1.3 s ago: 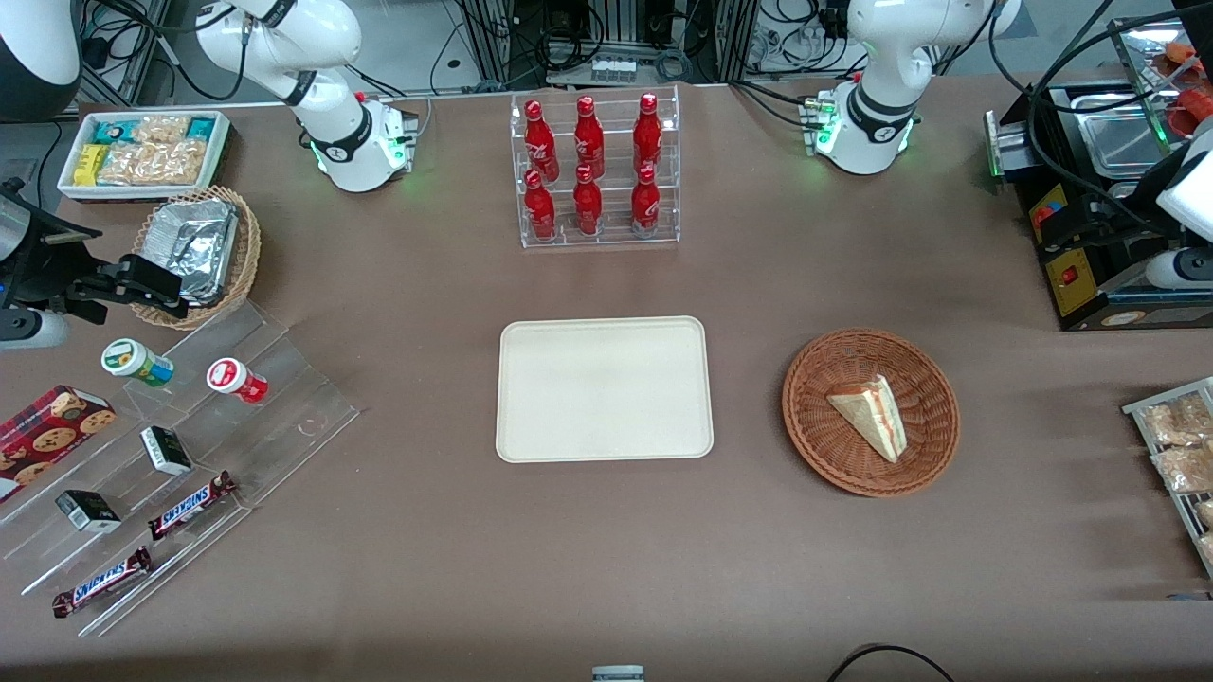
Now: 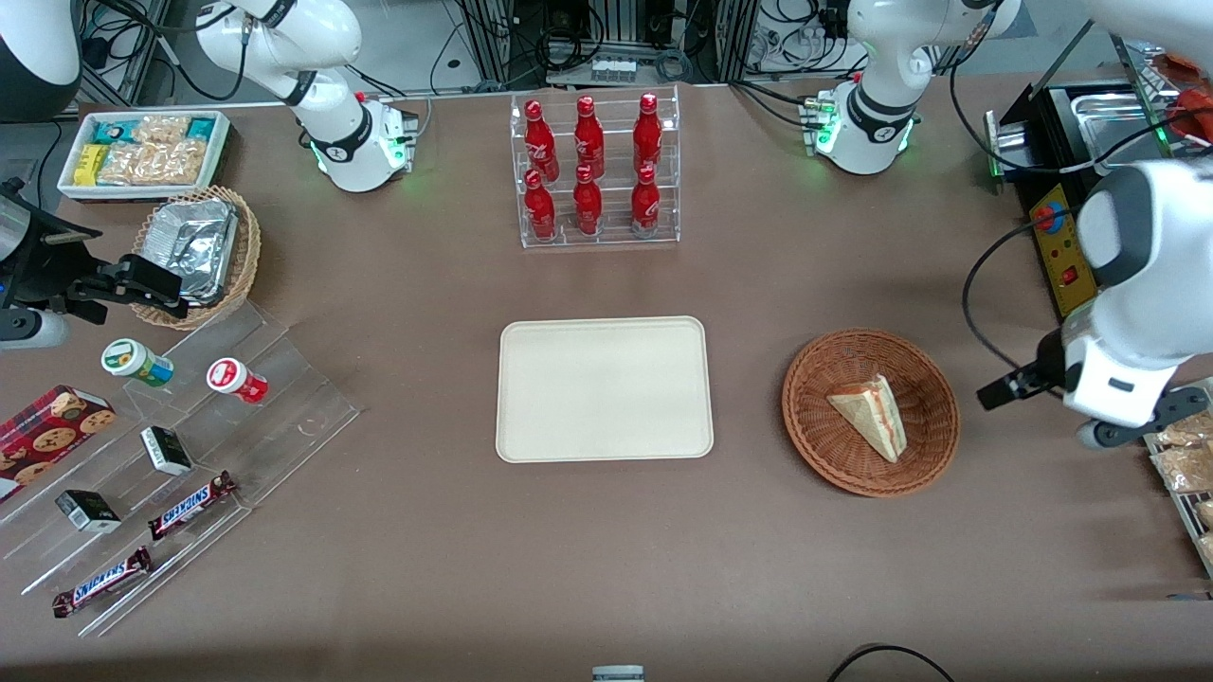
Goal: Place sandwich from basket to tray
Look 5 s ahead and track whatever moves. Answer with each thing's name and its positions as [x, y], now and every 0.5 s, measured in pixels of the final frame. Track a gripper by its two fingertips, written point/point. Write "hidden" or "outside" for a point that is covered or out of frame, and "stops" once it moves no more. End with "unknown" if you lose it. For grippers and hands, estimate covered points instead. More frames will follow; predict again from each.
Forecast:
triangular sandwich: [870, 415] [870, 415] [870, 415] [870, 415] [870, 415] [871, 417] [874, 422] [853, 421] [767, 400] [703, 390] [646, 384]
gripper: [986, 401]/[1044, 377] [938, 430]/[981, 395] [881, 433]/[922, 399] [872, 427]/[912, 395] [866, 420]/[906, 389] [859, 414]/[887, 391] [871, 410]/[878, 403] [859, 402]/[867, 397] [759, 373]/[767, 369] [691, 360]/[699, 358] [635, 357]/[643, 356]

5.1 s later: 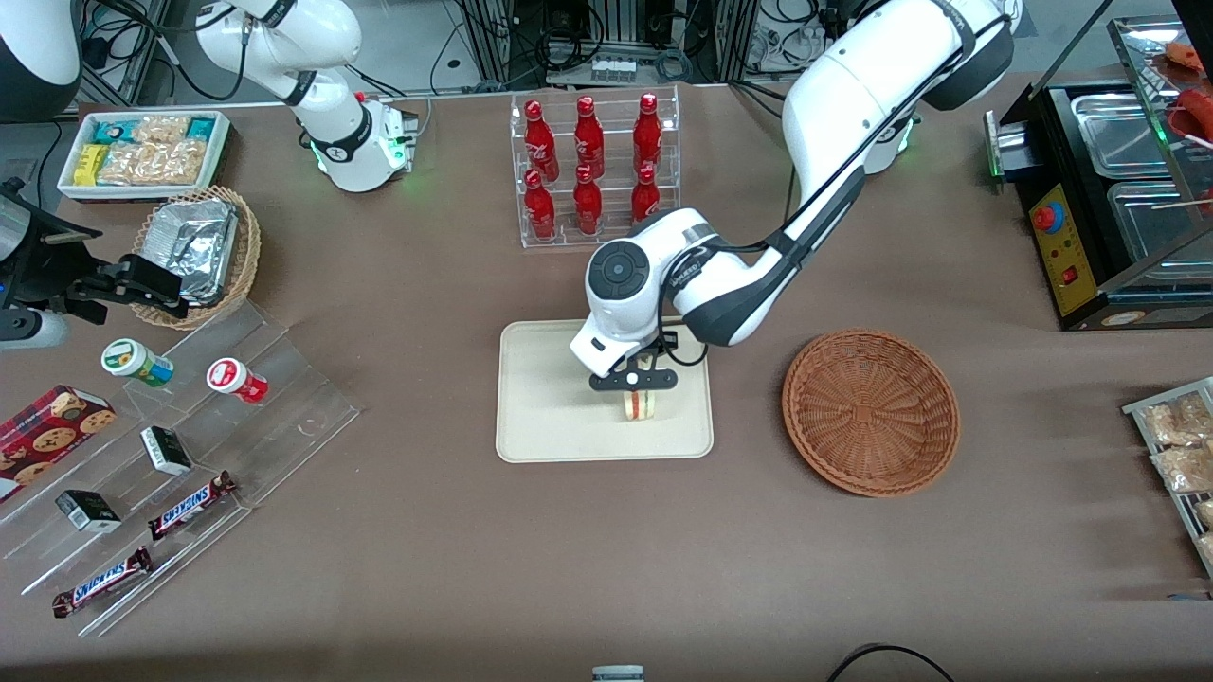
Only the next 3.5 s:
gripper: [635, 359]/[643, 358] [629, 363]/[637, 363] [626, 364]/[642, 364] [628, 377]/[680, 372] [762, 379]/[828, 359] [897, 305]/[973, 285] [958, 238]/[1038, 228] [1028, 224]/[1108, 218]

